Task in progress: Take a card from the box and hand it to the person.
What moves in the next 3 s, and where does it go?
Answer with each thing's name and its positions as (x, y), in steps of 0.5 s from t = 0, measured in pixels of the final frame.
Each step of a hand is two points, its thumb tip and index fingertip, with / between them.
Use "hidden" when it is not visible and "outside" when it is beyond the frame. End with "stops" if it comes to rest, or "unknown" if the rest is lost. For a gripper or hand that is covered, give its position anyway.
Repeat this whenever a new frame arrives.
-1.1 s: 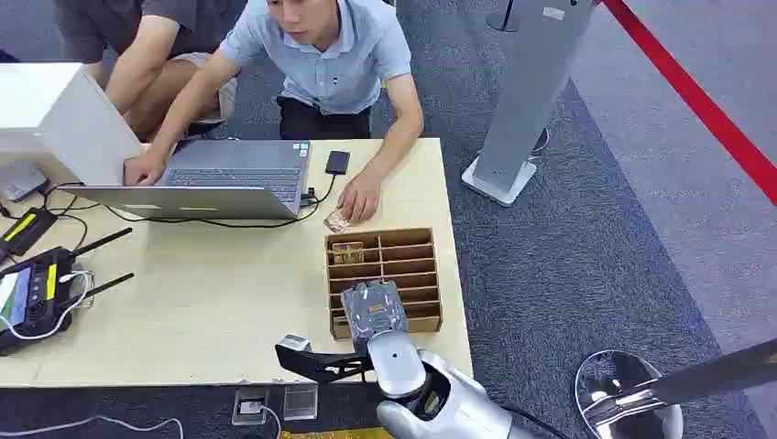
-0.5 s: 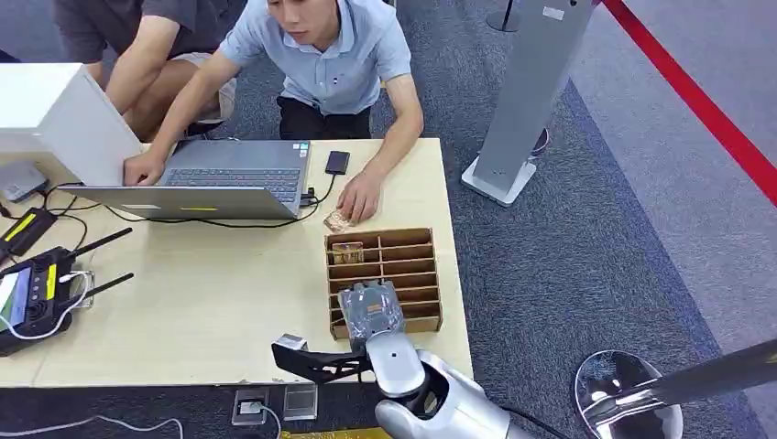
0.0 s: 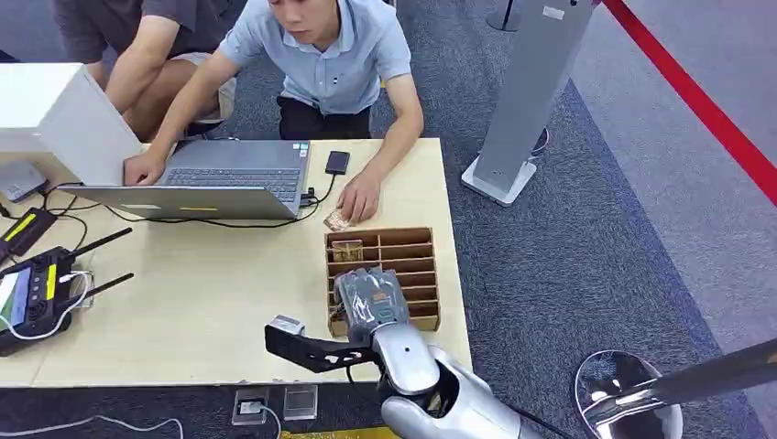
yellow patterned card: (350, 312) (381, 263) (376, 229) (366, 174) (350, 156) (330, 187) (346, 215)
robot hand: (345, 310)/(340, 298) (395, 269)/(391, 255) (396, 233)/(393, 221) (389, 176)/(389, 161) (373, 166)/(378, 149) (348, 194)/(373, 122) (370, 246)/(401, 178)
human hand on the left: (144, 186)/(128, 188) (144, 186)/(129, 188) (241, 127)/(233, 135) (340, 130)/(343, 164) (346, 150)/(347, 165) (327, 175)/(323, 183) (327, 175)/(322, 190)

